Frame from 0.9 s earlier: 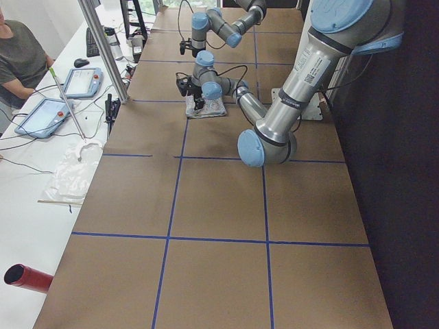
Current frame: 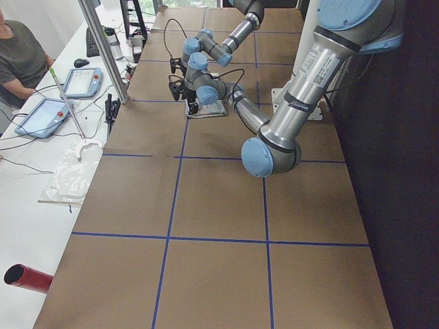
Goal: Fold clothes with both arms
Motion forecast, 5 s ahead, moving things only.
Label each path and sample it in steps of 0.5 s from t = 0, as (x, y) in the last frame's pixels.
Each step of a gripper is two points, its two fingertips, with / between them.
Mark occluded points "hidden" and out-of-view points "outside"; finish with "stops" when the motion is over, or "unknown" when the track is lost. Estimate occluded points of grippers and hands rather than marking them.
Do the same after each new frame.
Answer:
robot's left gripper: (190, 115)/(184, 101) (191, 113)/(185, 99) (184, 111)/(179, 97) (166, 124)/(165, 108) (152, 171)/(162, 154) (163, 202)/(177, 183) (184, 236)/(194, 214) (188, 243)/(197, 220) stops
robot's right gripper: (191, 91)/(189, 80) (176, 79)/(174, 68) (169, 59)/(167, 50) (178, 22)/(175, 14) (202, 2)/outside (221, 0)/outside (226, 3)/outside (226, 3)/outside stops

